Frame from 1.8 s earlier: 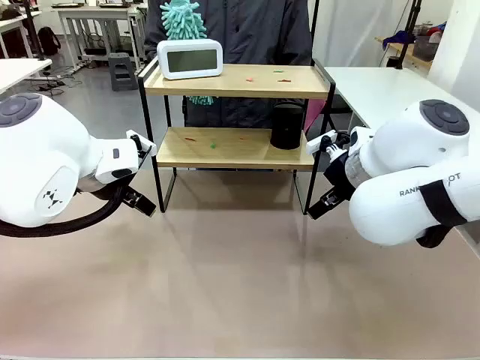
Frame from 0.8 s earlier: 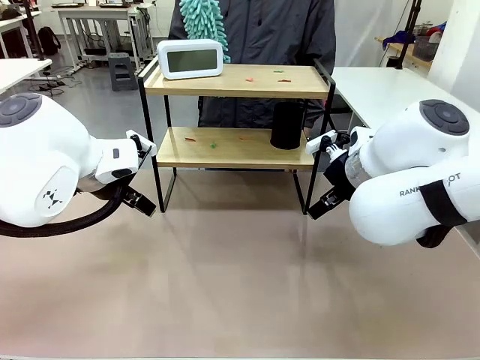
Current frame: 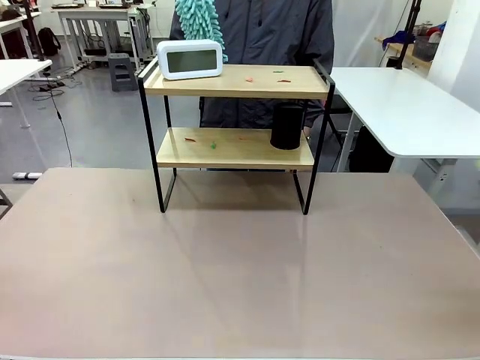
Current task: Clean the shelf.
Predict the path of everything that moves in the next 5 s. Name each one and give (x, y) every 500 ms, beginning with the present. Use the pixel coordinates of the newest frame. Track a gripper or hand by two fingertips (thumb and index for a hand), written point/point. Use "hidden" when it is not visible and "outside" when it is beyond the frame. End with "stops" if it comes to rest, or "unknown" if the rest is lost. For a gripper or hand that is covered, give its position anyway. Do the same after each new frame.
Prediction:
turquoise microfiber duster: (200, 26) (141, 45) (107, 64) (109, 76) (110, 77) (111, 78) (108, 79) (106, 79) (83, 73) (34, 60) (37, 93)
hand on the left: outside outside (132, 48)/(133, 60) (126, 55)/(129, 67) (125, 55)/(128, 67) (126, 56)/(128, 69) (123, 57)/(127, 69) (122, 57)/(126, 69) (147, 91)/(147, 101) (179, 125)/(174, 132) outside
robot's left gripper: outside outside outside outside (36, 50)/(34, 96) (87, 74)/(81, 114) (85, 87)/(84, 96) (91, 82)/(89, 94) (86, 87)/(85, 92) outside outside

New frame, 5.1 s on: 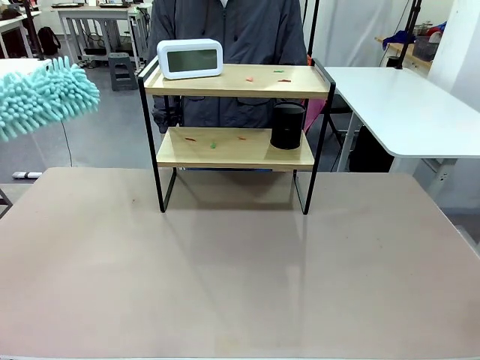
turquoise microfiber duster: (37, 99) (37, 95) (37, 95) (37, 89) (73, 54) (121, 12) (127, 16) (173, 39) (191, 53) (217, 64) (233, 71)
white digital clock: (190, 59) (190, 59) (190, 59) (213, 19) (227, 7) (233, 13) (234, 17) (239, 14) (253, 11) (263, 10) (265, 9)
small orange scrap: (249, 79) (249, 79) (249, 79) (249, 79) (249, 79) (249, 79) (249, 79) (249, 79) (249, 79) (257, 80) (271, 90)
hand on the left: outside (147, 131)/(139, 139) (144, 50)/(164, 51) (192, 16)/(209, 16) (218, 5)/(235, 2) (228, 11)/(245, 5) (228, 16)/(247, 10) (234, 10)/(252, 3) (248, 6)/(266, 1) (258, 4)/(277, 0) (260, 4)/(280, 0)
hand on the right: outside outside outside (306, 156)/(310, 165) outside outside outside outside outside (313, 160)/(317, 172) (314, 160)/(318, 172)
robot's left gripper: outside outside outside outside outside (104, 23)/(98, 26) (97, 20)/(92, 23) (148, 58)/(143, 59) (164, 73)/(158, 74) (199, 89)/(193, 90) (212, 93)/(207, 93)

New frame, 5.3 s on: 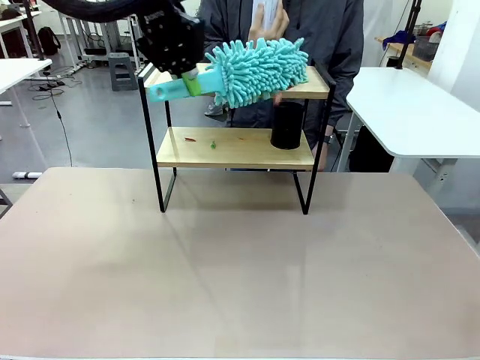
turquoise microfiber duster: (234, 75) (173, 52) (112, 29) (45, 24) (49, 89) (59, 108) (59, 109) (59, 108) (59, 108) (49, 133) (68, 173)
white digital clock: (265, 9) (266, 8) (266, 8) (260, 5) (213, 20) (189, 50) (186, 56) stops
black cylindrical cup: (287, 126) (287, 126) (287, 126) (287, 126) (287, 126) (287, 126) (284, 121) (280, 114) (257, 43) (241, 16) (242, 20)
small orange scrap: (277, 99) (284, 162) (290, 225) (294, 263) stops
hand on the left: (260, 4)/(281, 0) (261, 3)/(281, 0) (261, 3)/(281, 0) (252, 2)/(273, 0) (198, 18)/(194, 4) (188, 30)/(171, 38) (222, 66)/(216, 77) (264, 109)/(275, 115) (241, 39)/(257, 38) (227, 7)/(241, 2) (227, 11)/(243, 6)
robot's left gripper: (193, 96)/(189, 96) (96, 81)/(97, 84) (19, 49)/(22, 54) outside (23, 115)/(21, 120) (51, 133)/(49, 137) (46, 129)/(44, 132) (47, 129)/(44, 133) (47, 129)/(44, 133) outside outside

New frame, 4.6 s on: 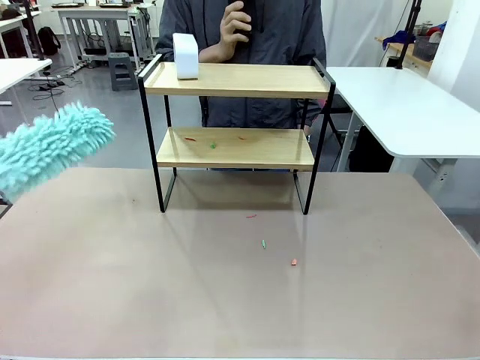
turquoise microfiber duster: (41, 157) (75, 178) (109, 181) (140, 153) (162, 147) (173, 149) (174, 152) (177, 155) (179, 153) (175, 148) (182, 148)
black cylindrical cup: (241, 19) (242, 20) (246, 21) (275, 14) (286, 10) (284, 11) (285, 12) (284, 14) (283, 16) (285, 20) (286, 22)
hand on the left: (227, 9)/(243, 4) (227, 12)/(243, 7) (230, 15)/(246, 10) (260, 6)/(278, 2) (270, 2)/(295, 4) (268, 2)/(289, 6) (268, 3)/(287, 2) (267, 4)/(285, 0) (266, 7)/(284, 3) (268, 11)/(286, 7) (268, 15)/(285, 11)
robot's left gripper: outside outside (50, 222)/(50, 223) (112, 184)/(110, 186) (150, 176)/(146, 179) (169, 187)/(165, 189) (176, 198)/(172, 200) (175, 193)/(171, 195) (176, 194)/(172, 196) (169, 183)/(165, 184) (176, 183)/(172, 185)

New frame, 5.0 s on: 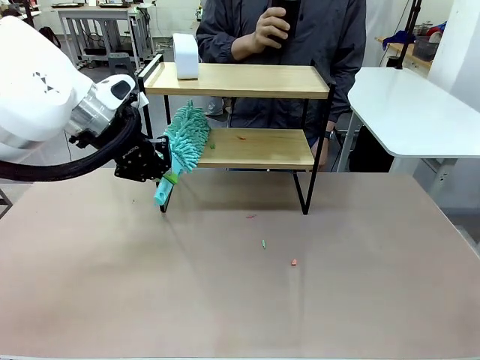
turquoise microfiber duster: (182, 148) (210, 145) (209, 150) (208, 156) (206, 161) (127, 103) (34, 60) (31, 109) (26, 97) (26, 97) (66, 66)
black cylindrical cup: (286, 22) (288, 23) (289, 24) (290, 24) (291, 25) (291, 25) (291, 25) (289, 25) (241, 99) (223, 119) (222, 121)
small green scrap: (213, 146) hidden hidden hidden (275, 219) stops
small orange scrap: (241, 138) (241, 138) (256, 166) (271, 195) (286, 223) stops
hand on the left: (268, 15)/(285, 11) (271, 17)/(288, 14) (272, 18)/(289, 15) (273, 18)/(290, 16) (275, 19)/(292, 17) (275, 19)/(292, 17) (275, 19)/(292, 16) (273, 18)/(291, 16) (227, 92)/(242, 97) (241, 116)/(208, 110) (241, 120)/(209, 104)
robot's left gripper: (176, 183)/(172, 185) (199, 176)/(195, 178) (219, 182)/(215, 183) (174, 191)/(172, 191) (145, 179)/(144, 179) (40, 155)/(42, 155) outside (13, 130)/(12, 135) outside outside outside

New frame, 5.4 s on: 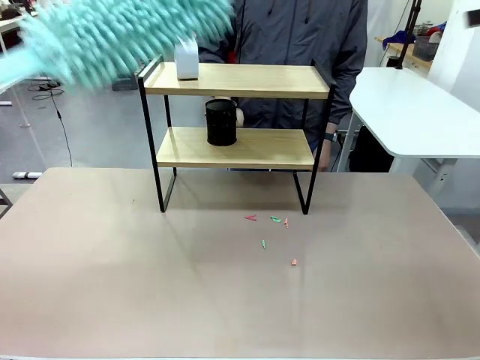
turquoise microfiber duster: (97, 41) (139, 97) (160, 150) (198, 175) (211, 156) (225, 138) (227, 139) (230, 136) (234, 133) (280, 103) (345, 60)
robot's left gripper: outside (4, 106)/(9, 111) (43, 160)/(48, 163) (91, 150)/(96, 152) (109, 134)/(114, 136) (115, 130)/(119, 133) (116, 132)/(120, 134) (115, 131)/(120, 134) (110, 124)/(124, 133) (42, 55)/(66, 77) outside/(17, 65)
robot's right gripper: (474, 17)/outside (451, 31)/outside (365, 53)/(374, 23) (301, 122)/(312, 95) (288, 160)/(296, 141) (291, 163)/(296, 148) (287, 166)/(289, 160) (285, 166)/(286, 164) (285, 168)/(286, 165) (319, 145)/(321, 142) (435, 59)/(439, 51)

